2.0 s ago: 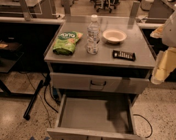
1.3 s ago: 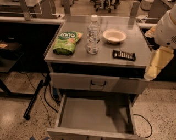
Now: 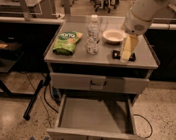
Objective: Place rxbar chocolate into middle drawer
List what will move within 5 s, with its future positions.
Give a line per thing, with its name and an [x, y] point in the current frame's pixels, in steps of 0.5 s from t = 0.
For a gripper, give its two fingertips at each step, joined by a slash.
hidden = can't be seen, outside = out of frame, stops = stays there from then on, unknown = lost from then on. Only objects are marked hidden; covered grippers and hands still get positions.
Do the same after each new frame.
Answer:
robot gripper with yellow fingers: [124, 60]/[121, 28] [124, 61]/[121, 29] [125, 62]/[122, 32] [129, 58]/[128, 30] [133, 58]/[133, 31] [134, 58]/[134, 32] [135, 59]/[135, 34] [131, 65]/[132, 40] [130, 67]/[131, 43] [129, 68]/[130, 43] [128, 67]/[129, 46]

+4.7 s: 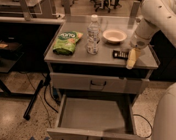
black rxbar chocolate bar: [124, 56] [124, 56] [123, 56] [123, 57] [122, 59] [123, 57] [123, 54] [124, 55] [128, 62] [128, 69] [128, 78]
robot gripper with yellow fingers: [129, 68]/[130, 43] [128, 66]/[129, 48] [128, 65]/[128, 52] [128, 65]/[128, 54] [128, 65]/[128, 55] [129, 63]/[128, 54] [129, 61]/[129, 52] [131, 62]/[130, 52] [135, 70]/[134, 61] [135, 78]/[134, 67] [135, 87]/[134, 76]

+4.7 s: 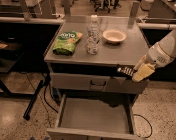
black rxbar chocolate bar: [128, 72] [127, 81] [127, 91] [126, 97] [122, 101] [115, 106] [112, 109] [108, 115] [106, 117] [104, 118] [103, 119]
robot gripper with yellow fingers: [135, 80]/[134, 69] [134, 90]/[133, 79] [134, 100]/[133, 89] [133, 107]/[132, 95] [128, 110]/[128, 100] [120, 115]/[120, 106] [117, 118]/[118, 109] [112, 123]/[113, 115] [111, 125]/[111, 117] [107, 125]/[108, 118] [106, 126]/[107, 119]

